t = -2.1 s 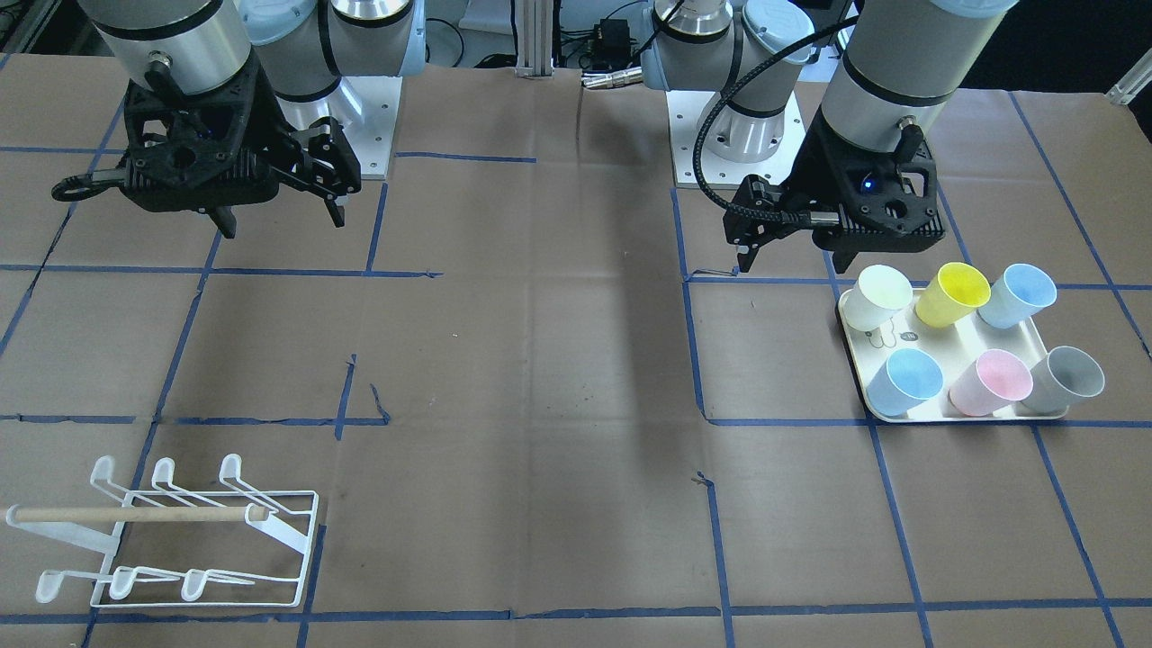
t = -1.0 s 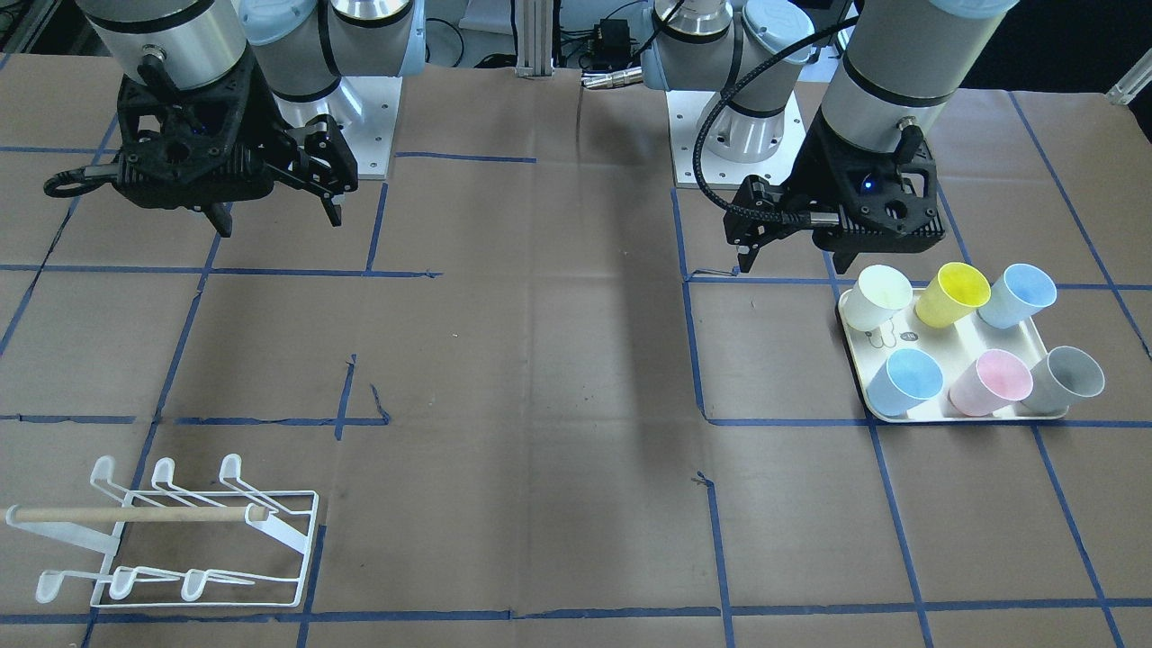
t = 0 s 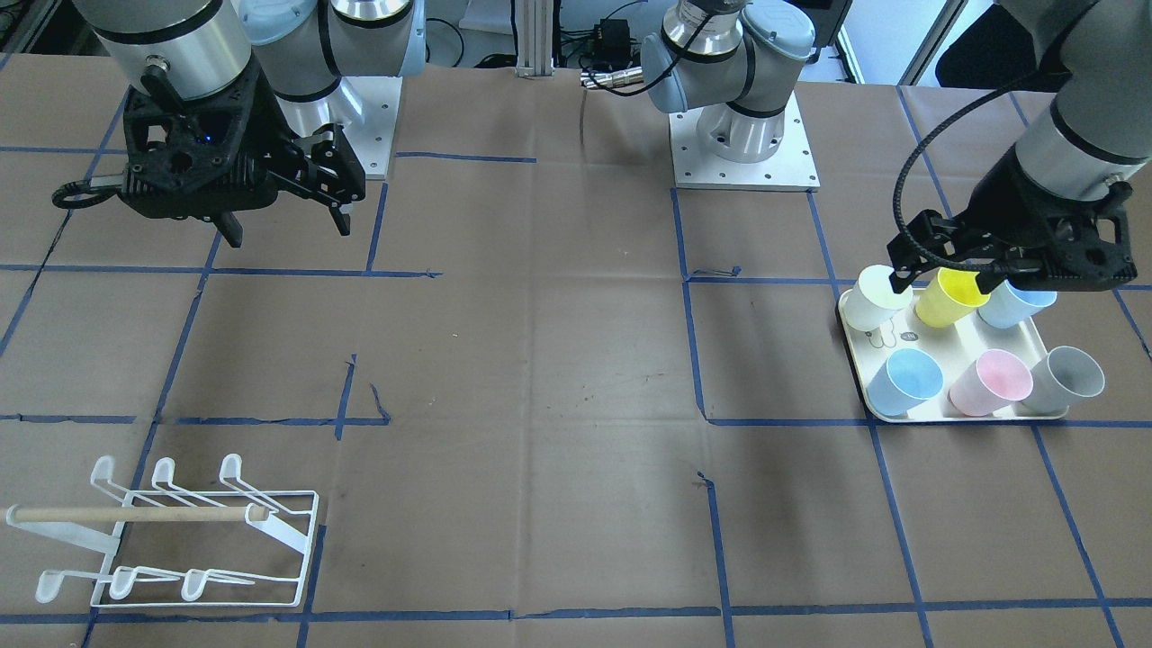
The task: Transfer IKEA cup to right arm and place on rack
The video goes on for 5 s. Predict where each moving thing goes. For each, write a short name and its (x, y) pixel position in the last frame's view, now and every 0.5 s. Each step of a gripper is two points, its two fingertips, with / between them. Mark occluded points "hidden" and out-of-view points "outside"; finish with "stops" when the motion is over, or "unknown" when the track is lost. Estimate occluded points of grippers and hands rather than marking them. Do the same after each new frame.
light blue cup: (904, 382) (904, 382) (904, 382) (904, 382) (914, 379) (929, 375) (944, 372) (924, 387) (889, 410) (783, 411) (671, 409)
robot's left gripper: (974, 286)/(896, 286) (995, 315)/(922, 313) (949, 348)/(882, 345) (923, 373)/(861, 370) (917, 377)/(858, 374) (903, 375)/(876, 374) (917, 361)/(915, 361) (949, 364)/(946, 364) (871, 384)/(869, 383) (751, 390)/(749, 389) (643, 380)/(641, 378)
robot's right gripper: (342, 231)/(243, 241) (355, 324)/(255, 329) (381, 380)/(294, 373) (413, 408)/(342, 404) (436, 378)/(392, 395) (445, 350)/(428, 370) (444, 332)/(436, 357) stops

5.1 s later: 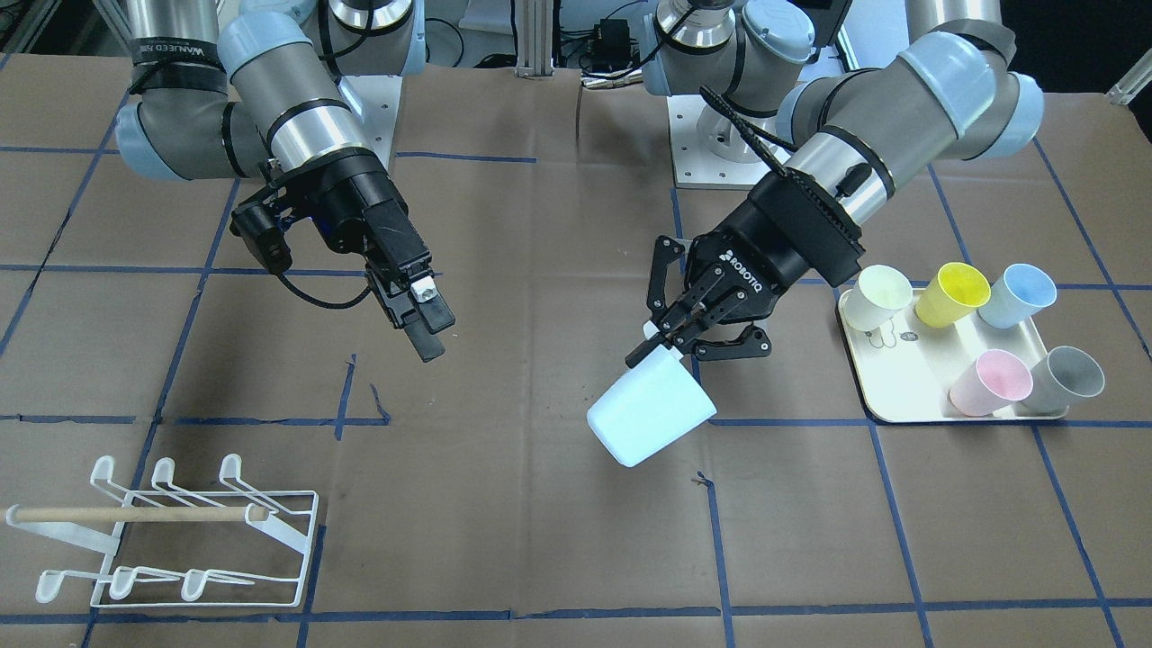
light blue cup: (650, 409) (610, 377) (571, 345) stops
robot's left gripper: (631, 369)/(629, 367) (593, 331)/(591, 328) (558, 310)/(557, 307) (551, 308)/(549, 306) stops
robot's right gripper: (442, 330)/(435, 356) (438, 332)/(432, 358) (415, 320)/(425, 349) (407, 322)/(420, 348) (469, 314)/(471, 332) (518, 302)/(514, 318) (527, 321)/(522, 335) (547, 352)/(538, 362) (557, 362)/(547, 371) stops

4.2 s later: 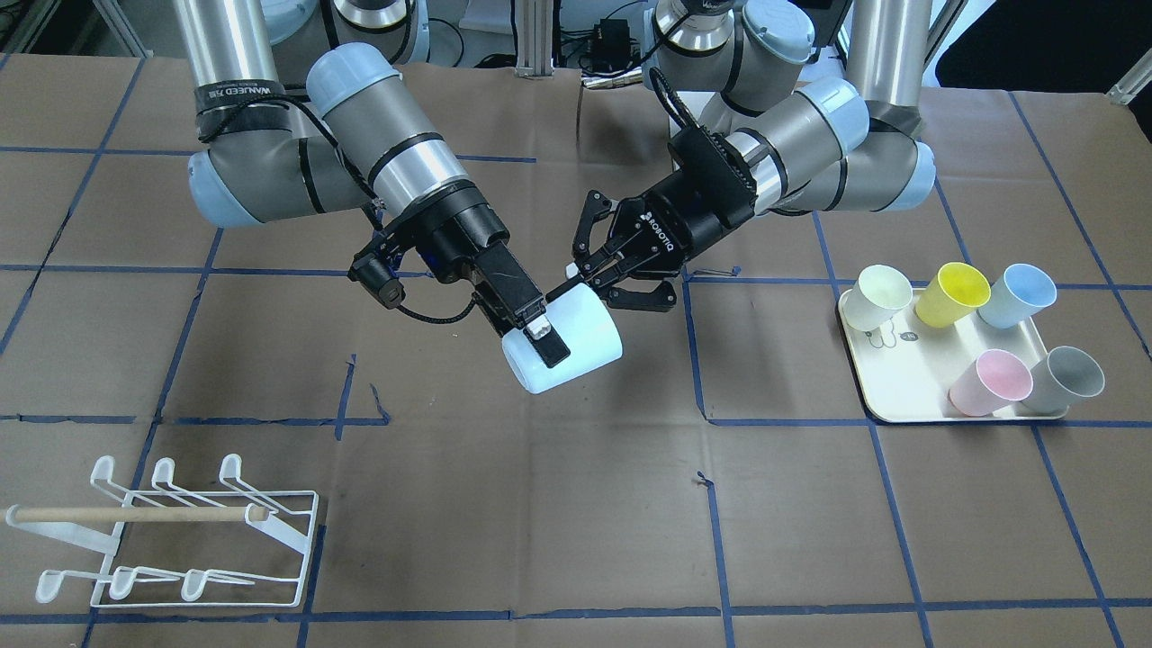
light blue cup: (563, 342) (564, 340) (565, 338) (544, 347) (473, 380) (402, 413) (316, 447) (196, 486) (142, 534) (120, 571) (134, 578)
robot's left gripper: (550, 307)/(548, 304) (550, 306)/(548, 304) (558, 315)/(542, 292) (589, 332)/(542, 264) (695, 367)/(629, 293) (794, 430)/(717, 375) (834, 458)/(753, 446) (829, 365)/(746, 365) (853, 298)/(768, 298) (910, 259)/(831, 263) (956, 231)/(887, 234)
robot's right gripper: (558, 361)/(548, 370) (560, 362)/(550, 371) (564, 367)/(555, 374) (564, 367)/(555, 374) (534, 386)/(526, 393) (413, 439)/(401, 451) (321, 473)/(290, 488) (209, 511)/(149, 516) (152, 570)/(72, 567) (133, 614)/(52, 609) (140, 625)/(61, 620)

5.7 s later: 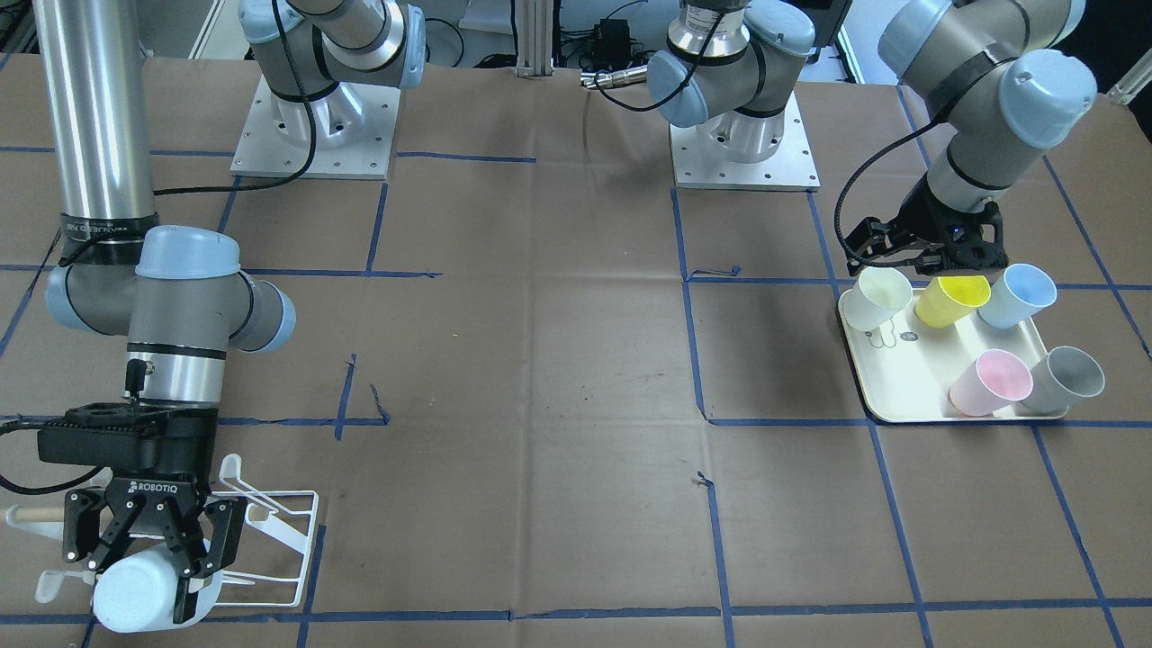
light blue cup: (155, 589) (194, 598) (213, 593) stops
white cup: (877, 297) (877, 297) (877, 297) (924, 317) (976, 338) (1028, 360) (949, 429) (828, 441) (696, 429) (637, 400) (592, 372)
robot's left gripper: (914, 269)/(854, 271) (887, 295)/(830, 295) (888, 290)/(834, 290) (864, 284)/(854, 284) (916, 277)/(914, 277) (1003, 326)/(1001, 326) (927, 399)/(924, 398) (802, 417)/(800, 414) (677, 391)/(675, 389) (607, 352)/(606, 350) (585, 336)/(584, 334)
robot's right gripper: (174, 624)/(102, 620) (194, 607)/(123, 603) (204, 600)/(107, 594) (153, 573)/(39, 568) (192, 471)/(91, 479) (334, 385)/(276, 418) (389, 337)/(372, 372) (385, 310)/(385, 349) (383, 312)/(384, 350) (383, 315)/(384, 353) (394, 323)/(393, 355)

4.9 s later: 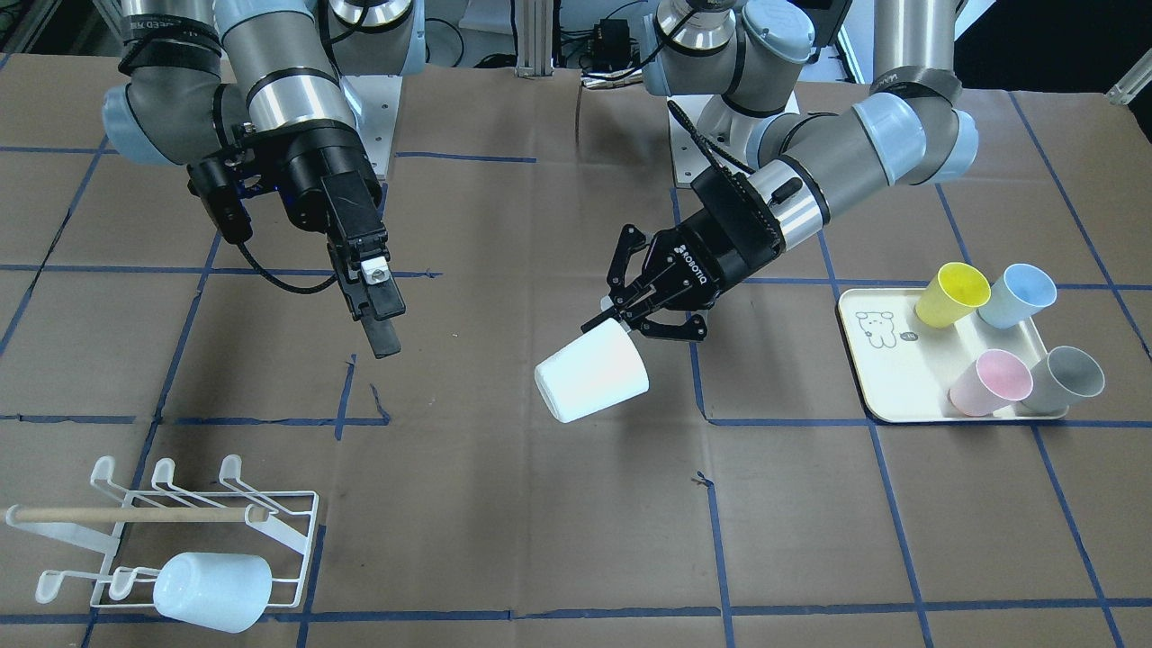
white cup: (592, 373) (589, 368) (589, 367) (589, 367) (589, 367) (589, 366) (590, 365) (590, 364) (556, 382) (513, 404) (387, 448)
robot's left gripper: (586, 338)/(585, 335) (583, 332)/(582, 330) (583, 332)/(581, 330) (582, 332)/(581, 329) (582, 331)/(580, 329) (582, 331)/(580, 329) (582, 331)/(580, 329) (587, 341)/(575, 322) (633, 365)/(581, 290) (737, 376)/(674, 308) (830, 414)/(755, 374)
robot's right gripper: (391, 320)/(390, 354) (453, 343)/(445, 355) (523, 335)/(509, 333) (546, 345)/(530, 336) (578, 376)/(556, 362) (585, 388)/(562, 372) (588, 389)/(570, 377) (589, 388)/(570, 377) (588, 389)/(569, 378) (539, 416)/(522, 406) (394, 469)/(373, 469)

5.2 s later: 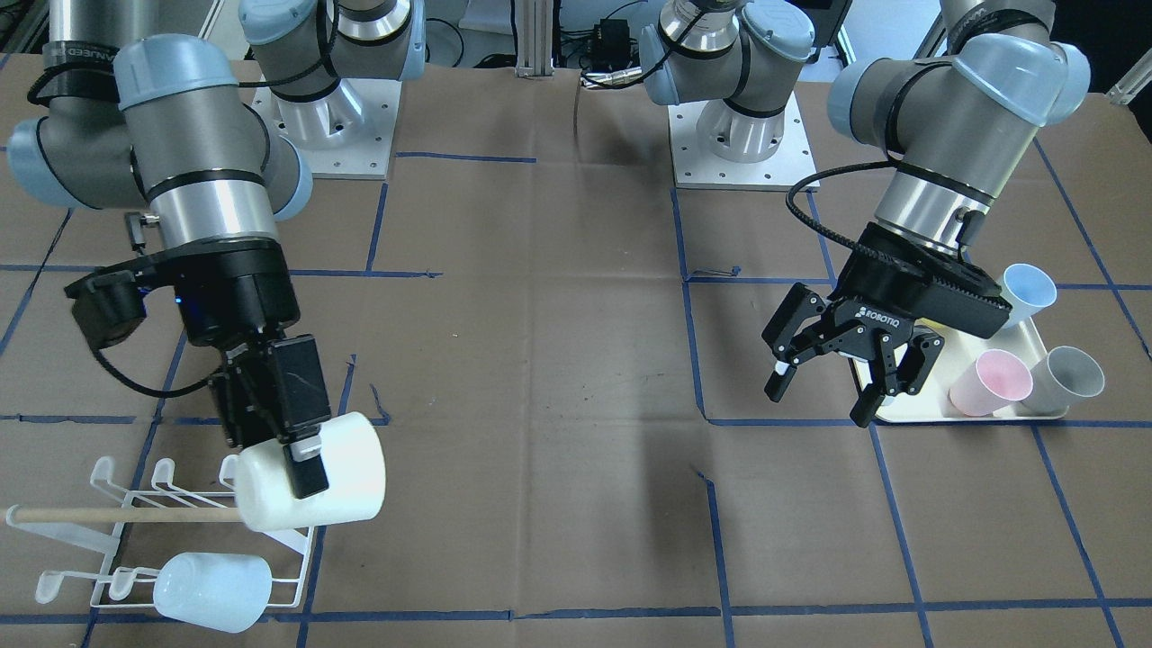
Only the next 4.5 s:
white cup: (310, 473) (150, 517) (31, 552) (25, 569) (22, 583) (38, 583) (72, 590) (83, 592) stops
robot's left gripper: (850, 422)/(772, 397) (857, 368)/(771, 367) (852, 286)/(764, 286) (840, 261)/(756, 260) stops
robot's right gripper: (316, 492)/(285, 496) (132, 540)/(76, 539) outside outside (23, 605)/outside (44, 605)/outside (56, 597)/outside (23, 582)/outside (55, 530)/outside (195, 470)/(95, 471)

